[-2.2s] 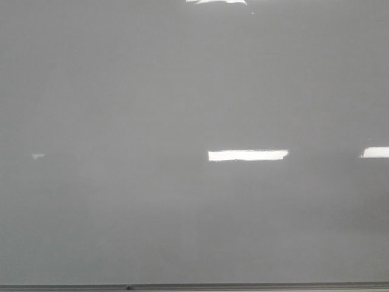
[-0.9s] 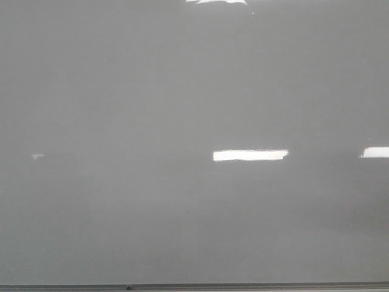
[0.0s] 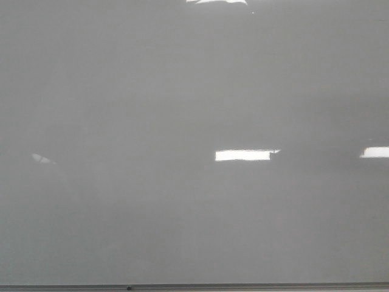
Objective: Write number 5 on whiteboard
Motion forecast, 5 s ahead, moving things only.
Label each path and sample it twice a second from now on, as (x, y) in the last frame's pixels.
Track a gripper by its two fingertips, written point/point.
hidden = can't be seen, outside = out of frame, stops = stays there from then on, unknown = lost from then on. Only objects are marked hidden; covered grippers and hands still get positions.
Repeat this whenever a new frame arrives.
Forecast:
black and white taped marker: hidden hidden hidden hidden hidden hidden hidden (62, 82) (101, 84) (128, 84) (127, 84)
left gripper: outside outside outside outside outside outside outside (18, 123)/(22, 108) (42, 130)/(46, 111) (57, 134)/(62, 112) (57, 133)/(61, 111)
right gripper: outside outside outside outside outside outside outside outside outside (377, 17)/(356, 1) (239, 30)/(238, 35)

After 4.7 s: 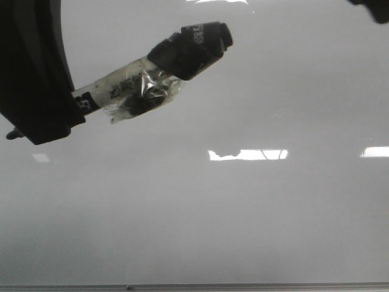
black and white taped marker: (127, 84) (127, 84) (133, 85) (151, 87) (285, 70) (324, 21) hidden (272, 50) (305, 58) (312, 88) (260, 82)
left gripper: (57, 133)/(61, 111) (57, 133)/(62, 111) (59, 136)/(67, 107) (60, 148)/(80, 95) (74, 135)/(87, 91) (80, 117)/(93, 98) (81, 113)/(95, 99) stops
right gripper: (377, 17)/(356, 1) (181, 43)/(188, 52) (157, 75)/(167, 70) (180, 77)/(189, 71) (306, 61)/(314, 61) (340, 13)/(347, 17) outside (281, 42)/(289, 44) (314, 56)/(321, 54) (313, 95)/(321, 89) (255, 90)/(266, 86)

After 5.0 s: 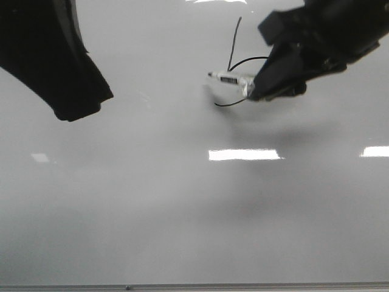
black and white taped marker: (259, 83) (290, 31) (292, 25) (293, 21) (295, 16) (263, 11) (231, 5) (150, 2) hidden hidden hidden
left gripper: (83, 113)/(97, 99) (82, 113)/(97, 99) (89, 83)/(101, 68) (95, 53)/(105, 36) (102, 22)/(109, 4) (116, 19)/(120, 2) (131, 16)/(130, 1) (95, 13)/(88, 4) outside outside outside
right gripper: (255, 91)/(266, 87) (284, 38)/(294, 35) (299, 33)/(308, 27) (313, 29)/(321, 20) (328, 26)/(334, 14) outside outside outside outside outside outside

